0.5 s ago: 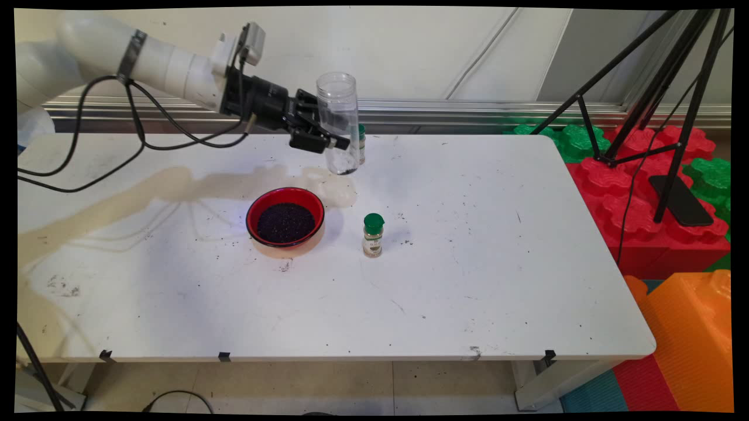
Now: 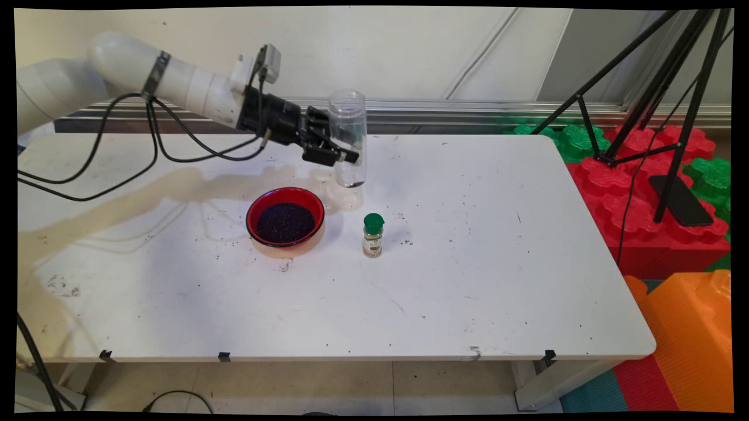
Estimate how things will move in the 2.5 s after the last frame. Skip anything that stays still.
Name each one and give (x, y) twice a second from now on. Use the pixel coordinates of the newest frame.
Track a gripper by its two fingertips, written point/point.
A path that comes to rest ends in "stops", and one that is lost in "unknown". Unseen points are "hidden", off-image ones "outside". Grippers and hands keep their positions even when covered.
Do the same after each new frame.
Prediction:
clear plastic jar: (349, 139) (355, 150) (359, 158) (360, 163) (359, 166) (358, 168)
black robot gripper: (358, 158)/(353, 138) (364, 168)/(360, 148) (369, 174)/(364, 155) (369, 179)/(364, 159) (368, 183)/(362, 160) (367, 185)/(362, 161)

